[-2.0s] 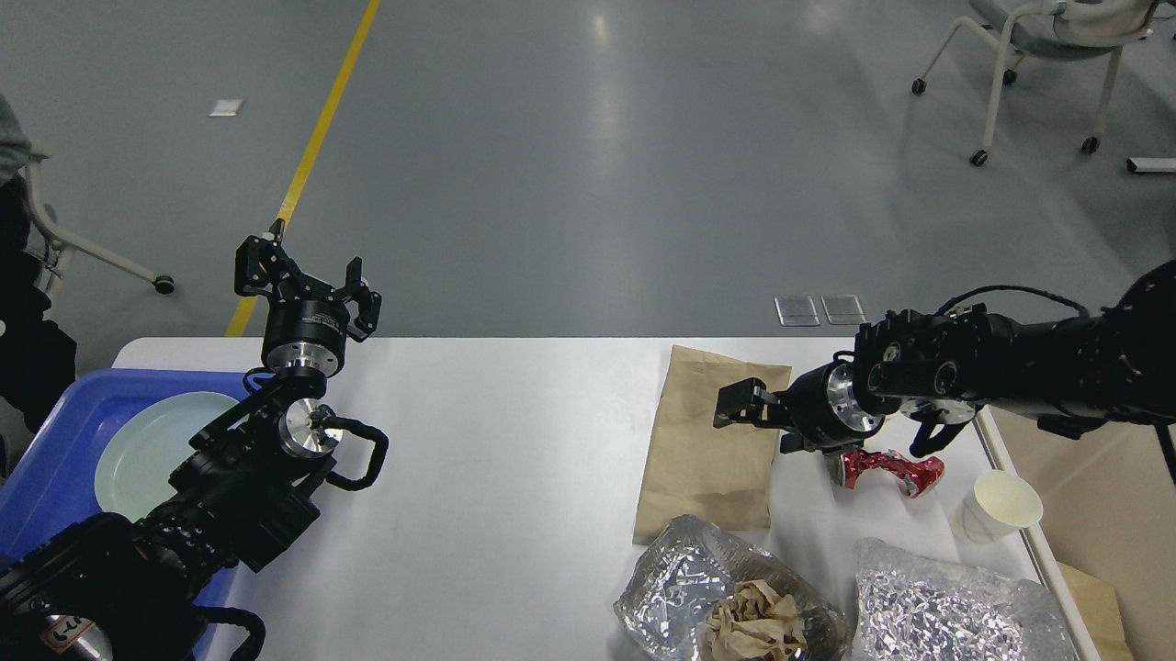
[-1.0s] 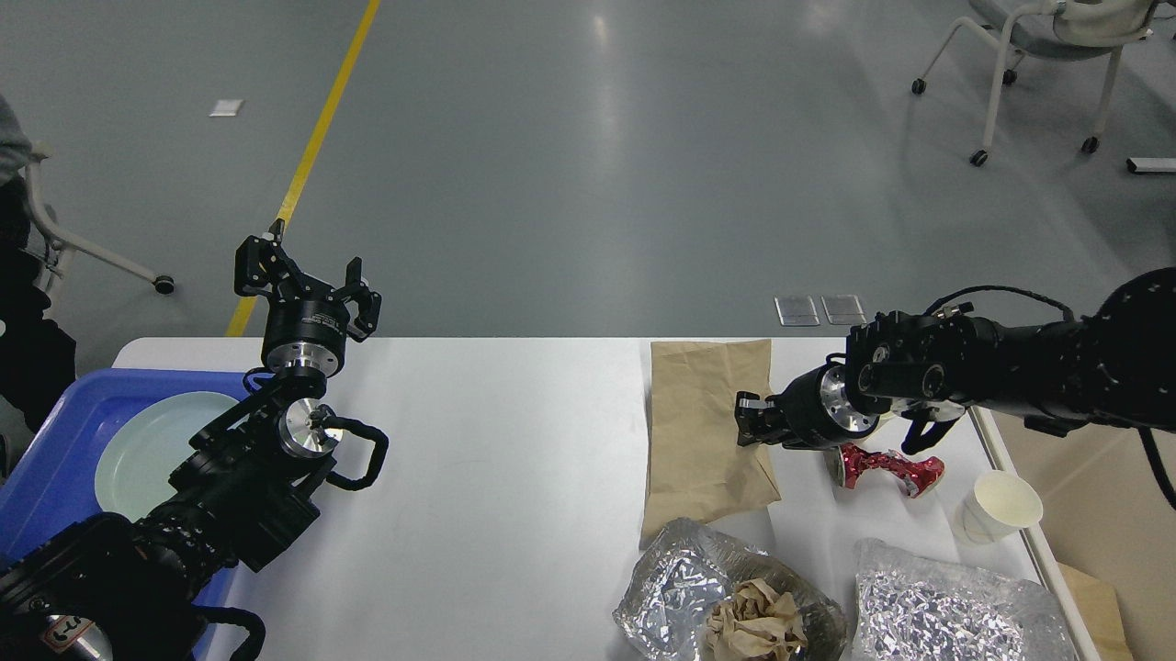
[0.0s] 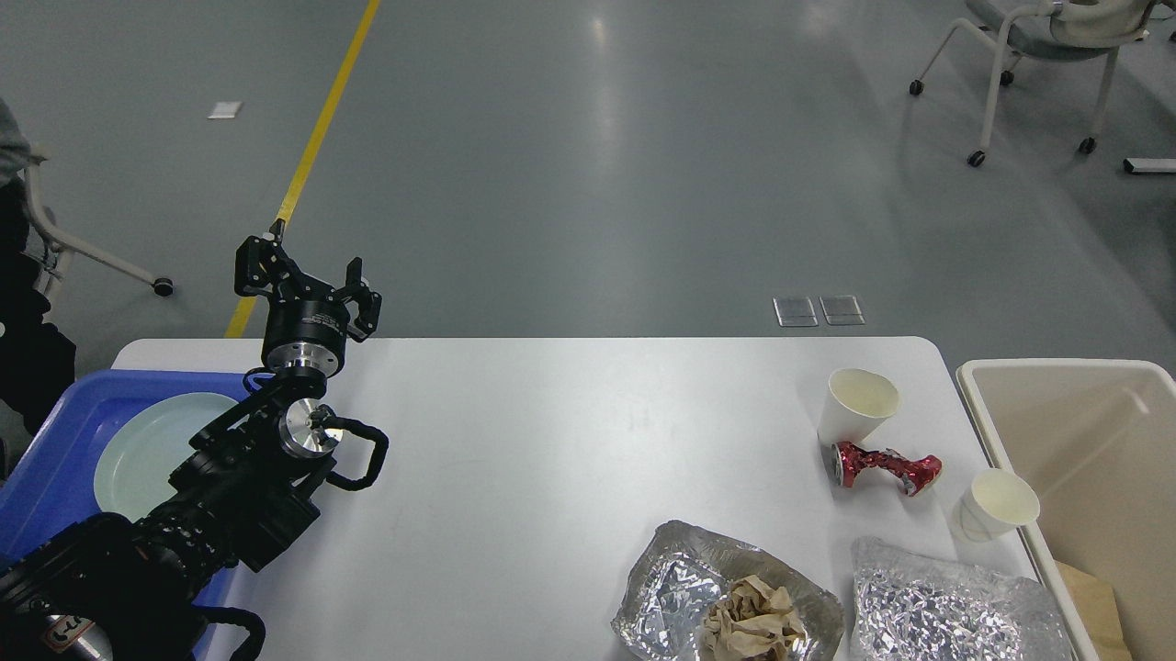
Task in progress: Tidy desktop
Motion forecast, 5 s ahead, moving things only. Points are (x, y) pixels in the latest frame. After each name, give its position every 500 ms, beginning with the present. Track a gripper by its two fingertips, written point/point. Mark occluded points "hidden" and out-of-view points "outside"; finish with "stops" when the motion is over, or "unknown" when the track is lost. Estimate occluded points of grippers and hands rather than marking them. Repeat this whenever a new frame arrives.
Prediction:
brown paper bag: hidden (876, 193) (1120, 313) (1095, 454) (1069, 544) (1066, 555) stops
robot's right gripper: outside (930, 184)/(930, 184) (1161, 292)/(1161, 292) outside (1030, 256)/(1124, 257) (790, 113)/(875, 146) (738, 106)/(824, 143) (814, 333)/(885, 338) (859, 368)/(919, 366) (887, 389)/(921, 388) (886, 396)/(886, 396)

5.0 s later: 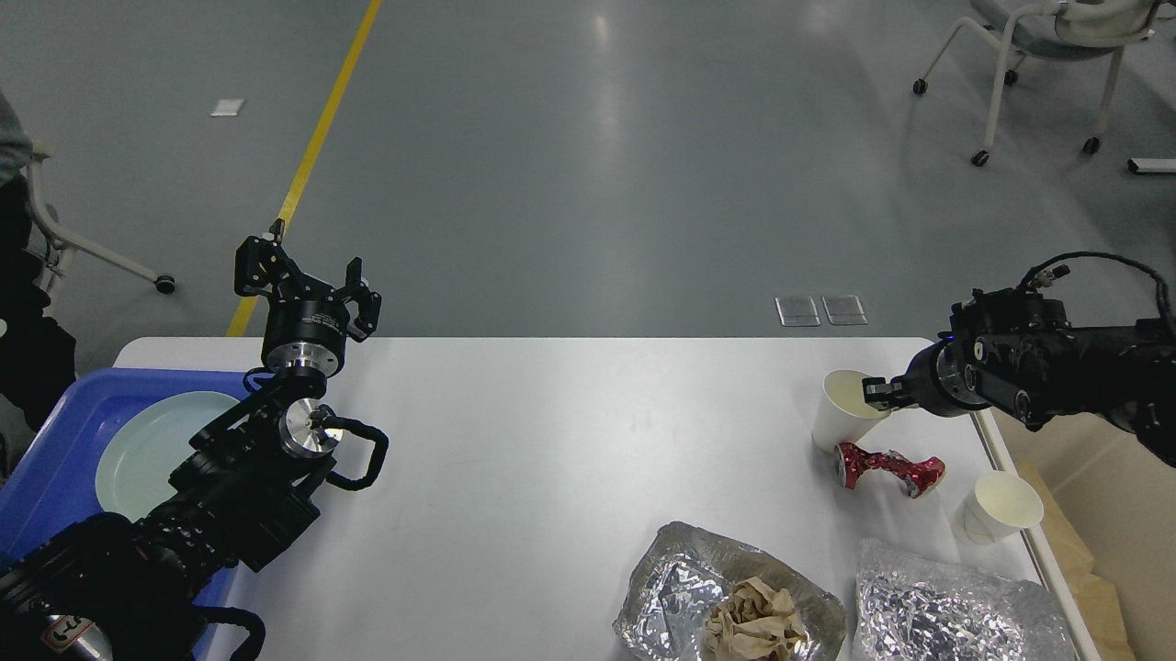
brown paper bag: (1066, 555) (1066, 555) (1066, 555) (1066, 555) (1066, 555) (1066, 553) (1063, 532) stops
white paper cup: (849, 409) (847, 395) (767, 145) (811, 170) (927, 307) (1040, 430) (1036, 469) stops
crushed red can: (888, 470) (900, 510) (899, 548) stops
robot's right gripper: (886, 396)/(886, 396) (879, 377)/(879, 377) (830, 179)/(830, 179) outside (969, 289)/(969, 289) (1124, 348)/(1157, 342) (1006, 299)/(1089, 296) (902, 203)/(984, 216) (823, 113)/(900, 141) (926, 409)/(1004, 420) (920, 484)/(990, 496)

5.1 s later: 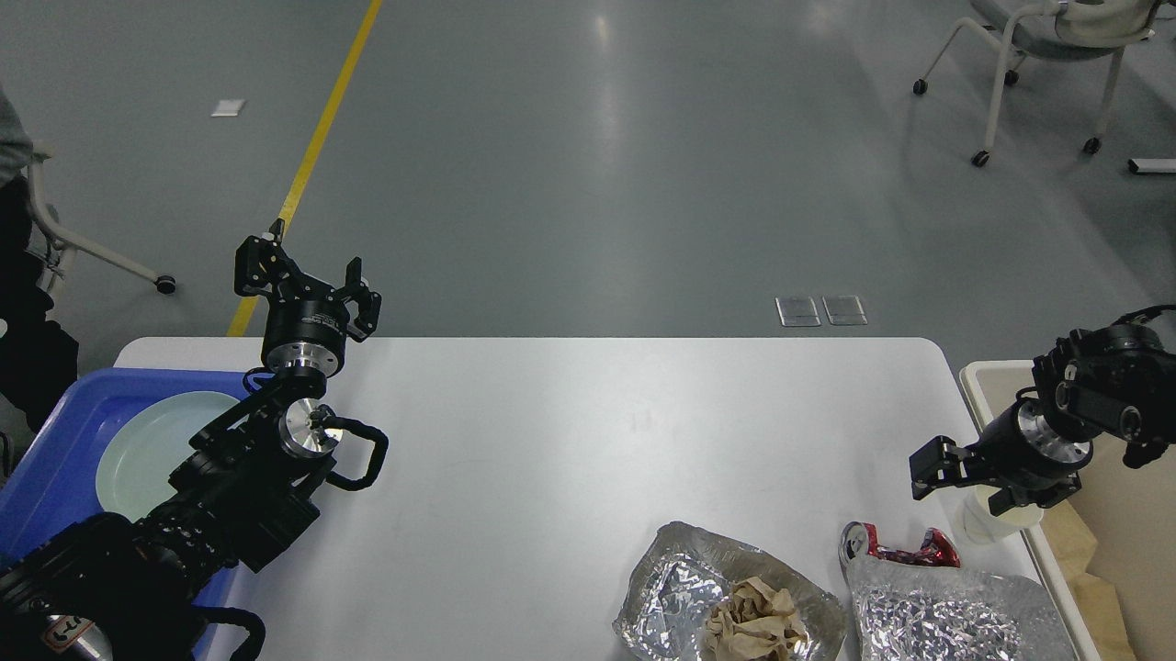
white paper cup: (998, 509) (989, 520) (963, 442) (936, 260) (903, 126) (990, 308) hidden hidden hidden hidden hidden
robot's right gripper: (918, 488)/(985, 500) (940, 510)/(944, 511) (938, 446)/(938, 446) (865, 86)/(865, 86) outside (993, 355)/(993, 355) (1046, 419)/(1132, 409) (988, 322)/(1071, 323) (844, 252)/(926, 260) (736, 177)/(815, 194) (742, 427)/(807, 406)

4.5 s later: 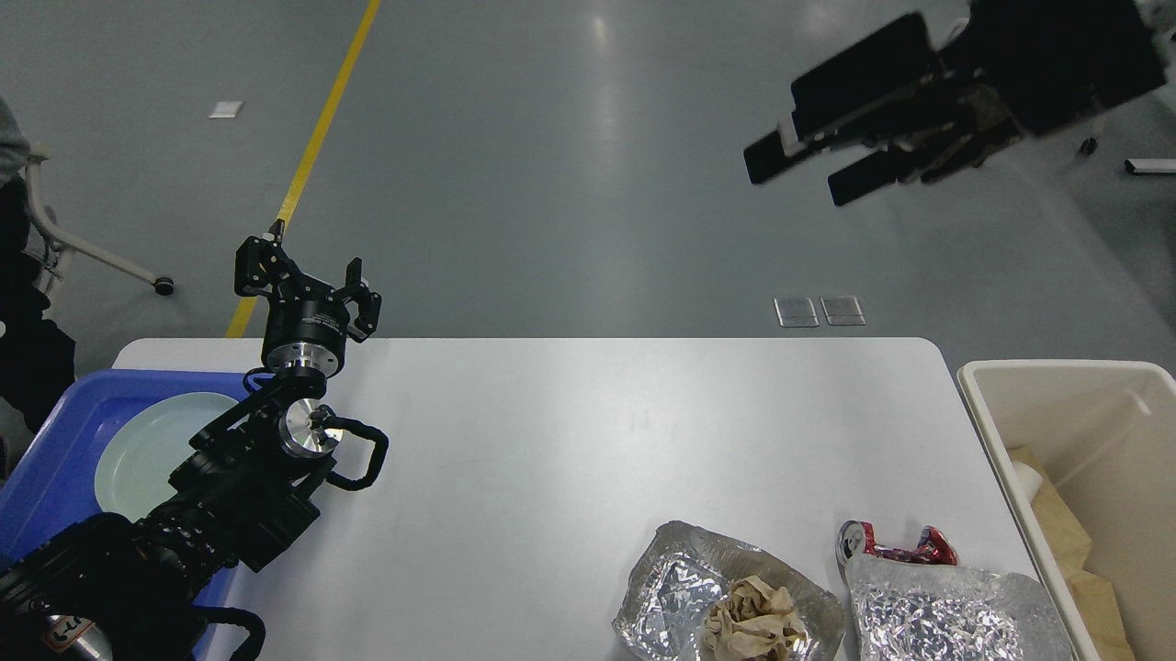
aluminium foil tray: (729, 608) (729, 608) (729, 608) (725, 605) (712, 597) (700, 551) (705, 473) (728, 307) (766, 144) (894, 273) (967, 361)
crumpled brown paper: (755, 622) (755, 622) (755, 622) (748, 622) (730, 622) (700, 582) (696, 514) (708, 356) (736, 205) (899, 303) (984, 361)
robot's right gripper: (736, 183)/(815, 199) (740, 429)/(805, 409) (659, 527)/(717, 502) (688, 537)/(733, 511) (724, 550)/(734, 544) (731, 534)/(732, 534) (750, 449)/(752, 449) (789, 261)/(793, 262) (823, 112)/(828, 116) (1003, 220)/(1013, 226) (1143, 346)/(1160, 350)

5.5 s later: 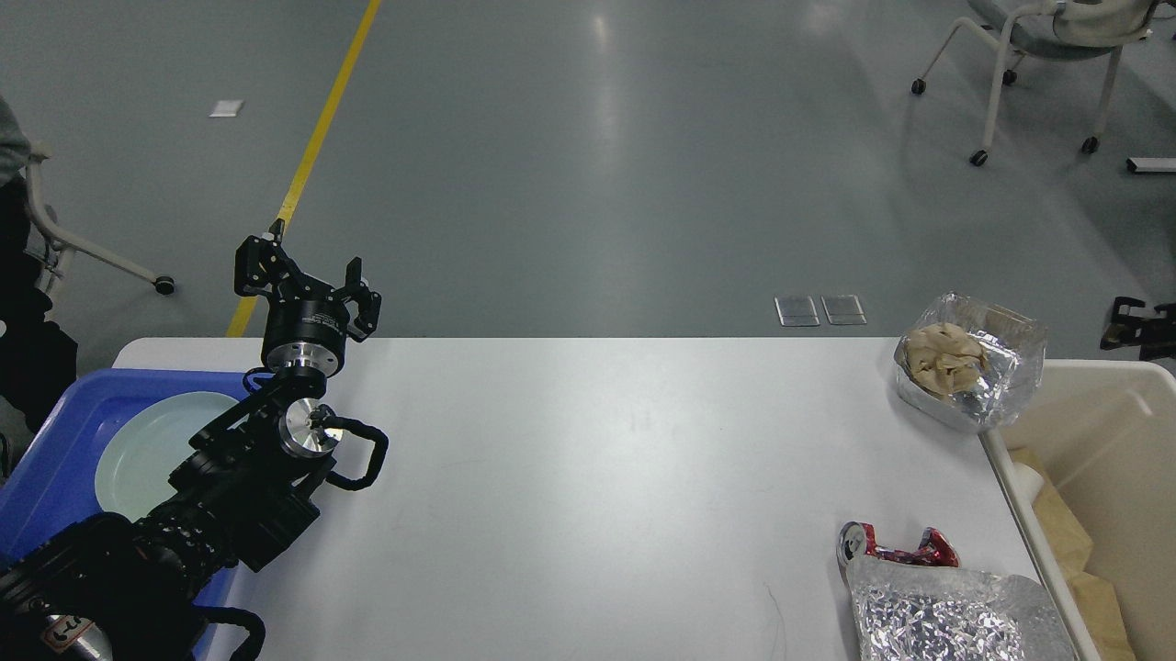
aluminium foil tray: (968, 364) (963, 360) (961, 360) (960, 361) (958, 363) (946, 364) (916, 349) (913, 247) (1002, 34) (1055, 141) (1125, 380)
crumpled brown paper: (943, 358) (937, 356) (935, 356) (934, 359) (932, 362) (922, 366) (896, 351) (914, 242) (1040, 31) (1090, 143) (1145, 390)
robot's right gripper: (1105, 329)/outside (1018, 379)/(1091, 409) (988, 392)/(1034, 446) (965, 402)/(985, 444) (990, 419)/(999, 438) (995, 444)/(995, 444) (966, 420)/(966, 420) (968, 317)/(968, 317) (1048, 100)/(1048, 100) (1110, 152)/(1110, 152) outside

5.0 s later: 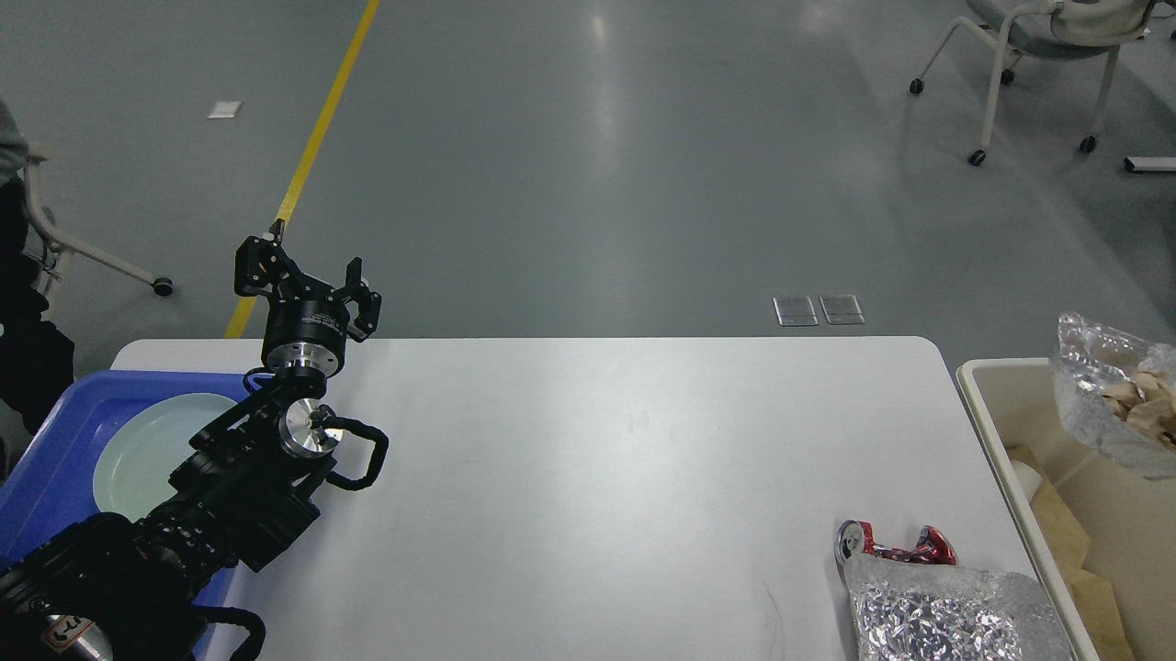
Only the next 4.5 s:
aluminium foil tray: (1130, 397) (1099, 461) (1052, 532) stops
robot's right gripper: outside (1174, 456)/outside (1049, 258)/(1073, 329) (958, 117)/(984, 191) (841, 230)/(919, 267) (892, 407)/(974, 431) (1028, 563)/(1121, 574) (1037, 649)/(1126, 659) outside outside

